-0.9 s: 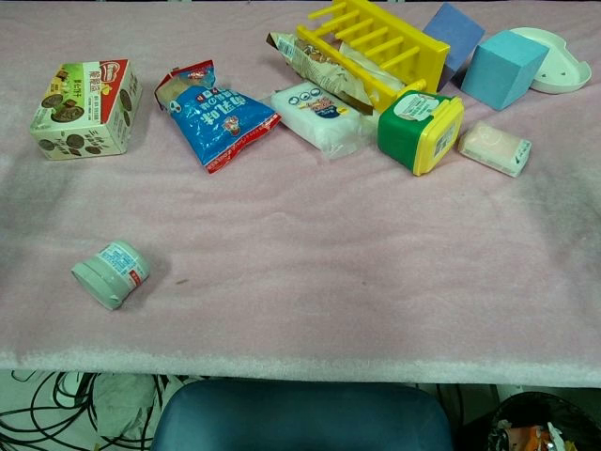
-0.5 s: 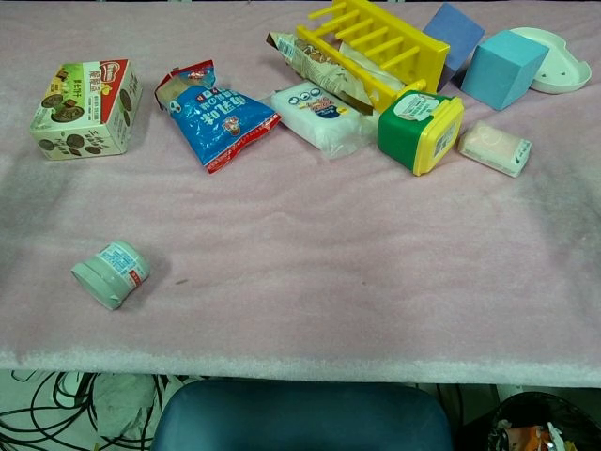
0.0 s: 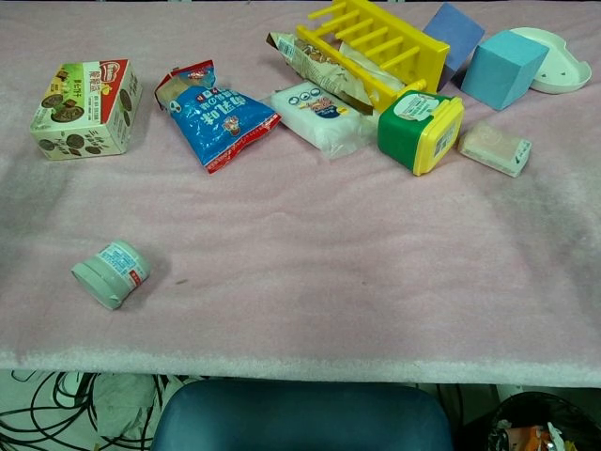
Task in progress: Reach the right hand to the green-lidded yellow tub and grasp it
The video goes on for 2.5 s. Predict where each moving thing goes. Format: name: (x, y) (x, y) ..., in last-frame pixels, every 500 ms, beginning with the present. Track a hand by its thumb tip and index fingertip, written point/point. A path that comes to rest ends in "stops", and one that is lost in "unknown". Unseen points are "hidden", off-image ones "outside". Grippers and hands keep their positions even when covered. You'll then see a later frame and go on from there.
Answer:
green tub with yellow lid: (420, 133) (420, 133) (416, 133) (413, 133) (416, 130) (433, 61)
five-fingered robot hand: outside (499, 130)/(431, 7) (434, 138)/(357, 47) (428, 159)/(353, 90) (427, 163)/(381, 109) (430, 110)/(393, 34)

